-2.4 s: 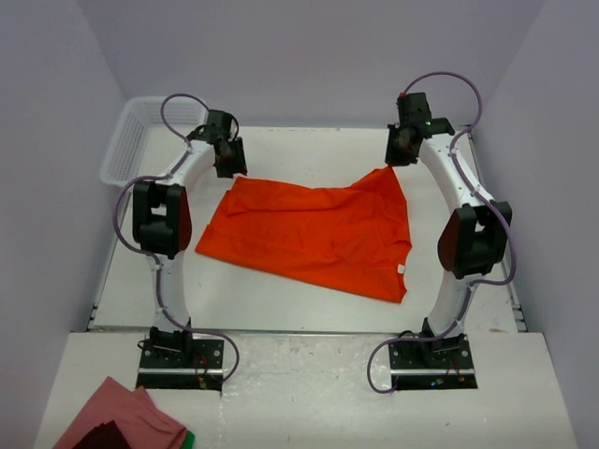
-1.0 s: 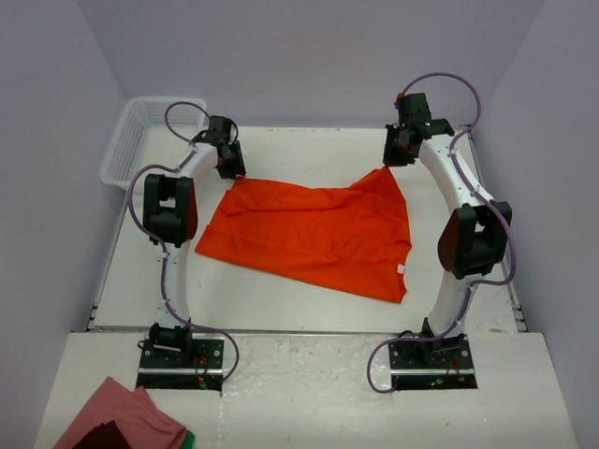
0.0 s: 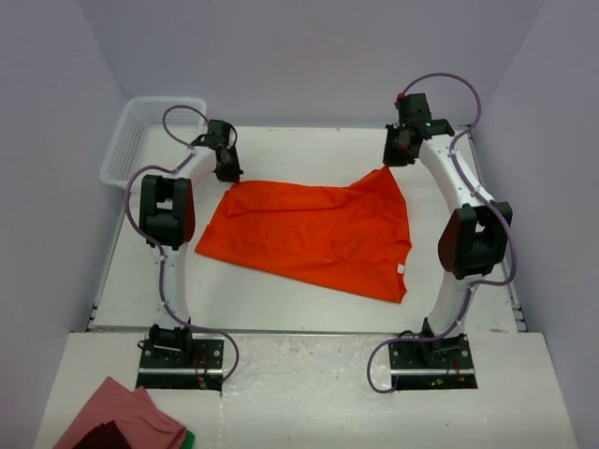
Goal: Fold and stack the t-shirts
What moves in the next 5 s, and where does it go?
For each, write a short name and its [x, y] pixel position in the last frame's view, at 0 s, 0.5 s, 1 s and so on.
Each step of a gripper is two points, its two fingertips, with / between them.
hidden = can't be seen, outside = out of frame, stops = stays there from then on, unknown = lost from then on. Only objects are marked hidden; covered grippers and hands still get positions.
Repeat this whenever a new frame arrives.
orange t-shirt: [316, 234] [312, 231] [308, 225] [305, 215] [309, 205] [308, 213] [306, 221] [304, 223] [303, 227] stops
robot's left gripper: [239, 181]/[239, 181] [228, 154]/[228, 154] [227, 161]/[227, 161] [219, 142]/[219, 142] [223, 145]/[223, 145] [223, 162]/[223, 162] [219, 178]/[219, 178] [218, 194]/[218, 194] [210, 203]/[216, 202] [210, 189]/[226, 184] [223, 200]/[234, 197]
robot's right gripper: [387, 165]/[387, 165] [385, 164]/[385, 164] [387, 161]/[387, 161] [390, 137]/[390, 137] [389, 140]/[389, 140] [381, 167]/[381, 167] [379, 191]/[379, 191] [376, 218]/[376, 218] [373, 232]/[373, 232] [360, 253]/[386, 255] [353, 226]/[373, 227]

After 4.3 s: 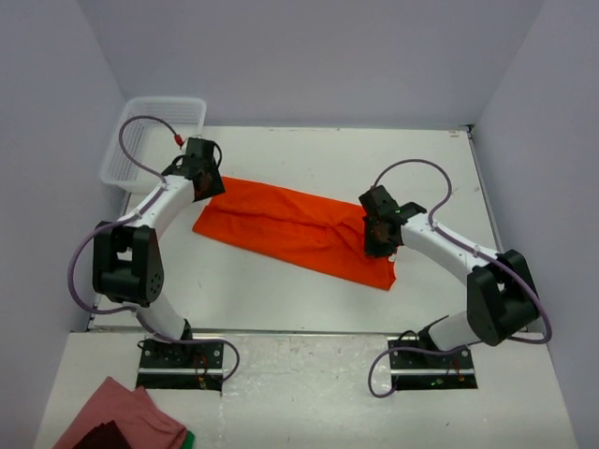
robot's left gripper: [201, 196]/[217, 191] [221, 197]/[234, 194] [228, 203]/[237, 201] [237, 207]/[237, 207] stops
robot's right gripper: [368, 255]/[374, 255] [351, 221]/[373, 223] [354, 226]/[370, 227] [353, 222]/[375, 223] [350, 240]/[361, 240] [347, 245]/[358, 244] [350, 236]/[361, 236] [342, 233]/[351, 233] [336, 224]/[341, 224] [336, 244]/[337, 244] [337, 242]/[345, 241]

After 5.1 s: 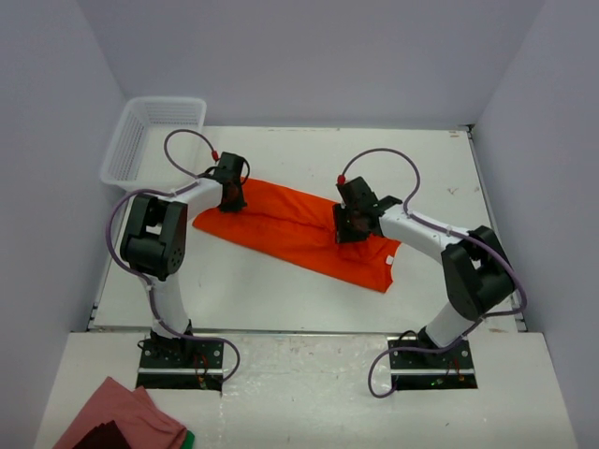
robot's left gripper: [236, 210]/[236, 210] [236, 210]/[236, 210] [236, 210]/[236, 210] [236, 209]/[236, 209] [236, 209]/[236, 209] [236, 209]/[236, 209] [236, 209]/[236, 209] [237, 210]/[237, 210] [285, 208]/[290, 209] [311, 229]/[315, 230] [314, 226]/[320, 228]
robot's right gripper: [336, 241]/[345, 240] [338, 243]/[346, 242] [324, 231]/[331, 230] [303, 246]/[310, 242] [354, 206]/[354, 206] [349, 219]/[349, 219] [335, 235]/[335, 235] [333, 243]/[335, 243] [346, 235]/[359, 235] [355, 250]/[366, 249] [354, 253]/[362, 253]

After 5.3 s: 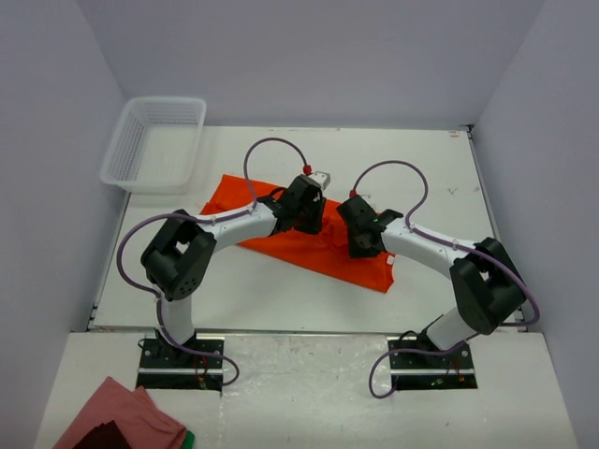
orange t-shirt: [301, 232] [301, 232] [301, 232] [301, 232] [301, 232] [296, 232] [293, 232] stops
robot's left gripper: [315, 227]/[321, 229] [318, 230]/[328, 234] [324, 224]/[335, 227] [324, 226]/[334, 229] [325, 230]/[331, 232] [318, 230]/[318, 230] [312, 234]/[312, 234] [308, 234]/[314, 235] [294, 225]/[306, 229] [299, 223]/[302, 224] [315, 235]/[315, 235]
robot's right gripper: [355, 255]/[362, 254] [359, 254]/[359, 254] [358, 254]/[358, 254] [358, 254]/[358, 254] [357, 254]/[357, 254] [358, 256]/[358, 256] [354, 257]/[354, 257] [335, 266]/[335, 266] [333, 277]/[347, 274] [349, 250]/[349, 250] [363, 245]/[363, 245]

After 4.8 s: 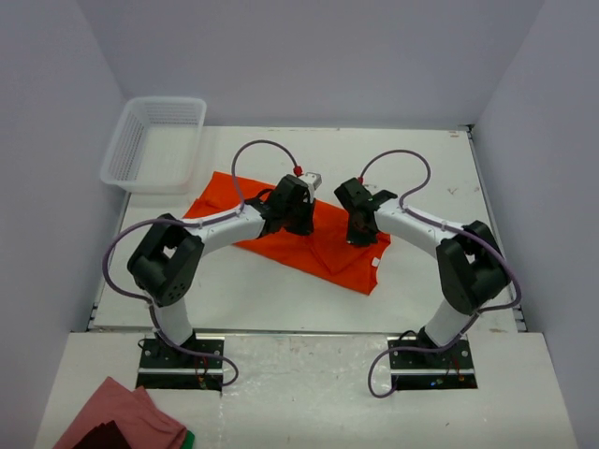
robot's left gripper: [313, 230]/[313, 230] [310, 240]/[310, 240] [300, 248]/[300, 248] [293, 210]/[293, 210] [283, 208]/[283, 208] [271, 203]/[271, 203] [263, 209]/[263, 209] [266, 209]/[266, 209] stops
robot's right gripper: [358, 245]/[358, 245] [364, 248]/[364, 248] [362, 246]/[362, 246] [356, 219]/[370, 222] [346, 219]/[364, 221] [304, 232]/[317, 230] [297, 245]/[309, 241] [293, 249]/[303, 245] [301, 249]/[301, 249] [303, 252]/[303, 252] [318, 272]/[318, 272]

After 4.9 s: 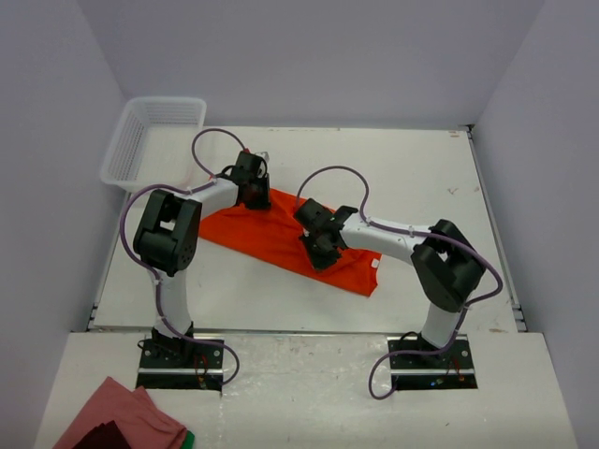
orange t-shirt: [286, 236] [286, 236] [285, 237] [285, 238] [285, 237] [286, 236] [290, 241] [295, 246] [299, 255] [304, 263] [304, 263]
robot's left gripper: [270, 208]/[270, 208] [270, 208]/[270, 208] [266, 212]/[266, 212] [265, 204]/[265, 204] [265, 211]/[265, 211] [265, 219]/[265, 219] [271, 241]/[271, 241] [283, 255]/[283, 255] [294, 268]/[294, 268] [301, 272]/[301, 272] [328, 222]/[328, 222]
robot's right gripper: [317, 271]/[317, 271] [321, 272]/[321, 272] [315, 280]/[336, 275] [327, 260]/[327, 260] [328, 270]/[328, 270] [323, 265]/[323, 265] [336, 250]/[336, 250] [338, 216]/[338, 216] [340, 217]/[340, 217] [353, 183]/[353, 183] [369, 208]/[369, 208]

